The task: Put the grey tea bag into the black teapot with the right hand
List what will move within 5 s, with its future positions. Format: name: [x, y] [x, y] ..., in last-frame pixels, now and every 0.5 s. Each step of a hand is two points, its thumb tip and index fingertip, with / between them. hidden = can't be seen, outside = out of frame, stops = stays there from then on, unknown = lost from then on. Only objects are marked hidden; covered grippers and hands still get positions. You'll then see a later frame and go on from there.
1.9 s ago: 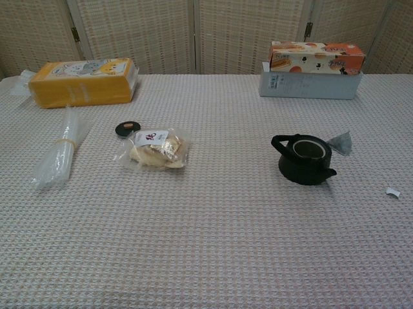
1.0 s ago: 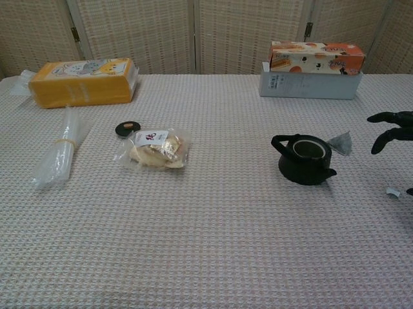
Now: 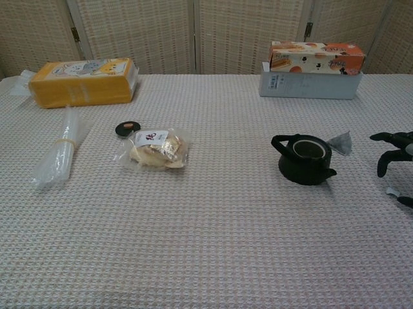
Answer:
grey tea bag: [341, 144] [341, 144] [341, 144] [341, 144] [341, 144] [341, 144] [341, 144] [341, 144] [342, 146] [347, 167] [334, 159]
black five-fingered robot hand: [398, 199]/[380, 176] [395, 201]/[379, 181] [393, 202]/[379, 184] [392, 200]/[383, 187] [393, 198]/[389, 190] [394, 195]/[394, 188] [395, 188]/[398, 184] [390, 175]/[395, 171] [383, 138]/[388, 134] [373, 97]/[378, 92] [368, 52]/[374, 46]

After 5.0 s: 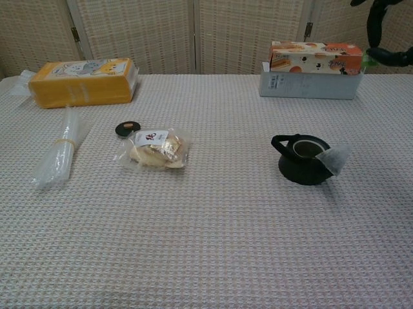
grey tea bag: [334, 159] [308, 142] [308, 145] [307, 146] [306, 138] [308, 141] [309, 149] stops
black five-fingered robot hand: [368, 52]/[374, 46] [358, 37]/[365, 32] [344, 50]/[350, 44] [333, 48]/[338, 43] [329, 43]/[334, 38] [332, 55]/[338, 50] [344, 76]/[350, 72] [387, 99]/[392, 95] outside [410, 156]/[404, 159] [386, 141]/[397, 155]

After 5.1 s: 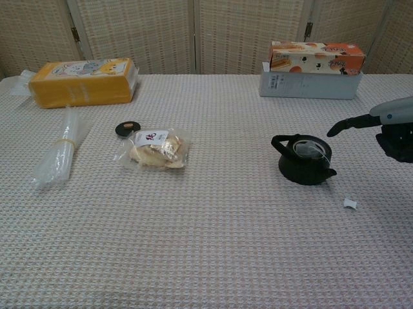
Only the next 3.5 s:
black five-fingered robot hand: [378, 136]/[395, 153] [364, 139]/[383, 154] [349, 142]/[367, 156] [345, 152]/[362, 167] [342, 154]/[359, 168] [376, 108]/[391, 125] outside outside

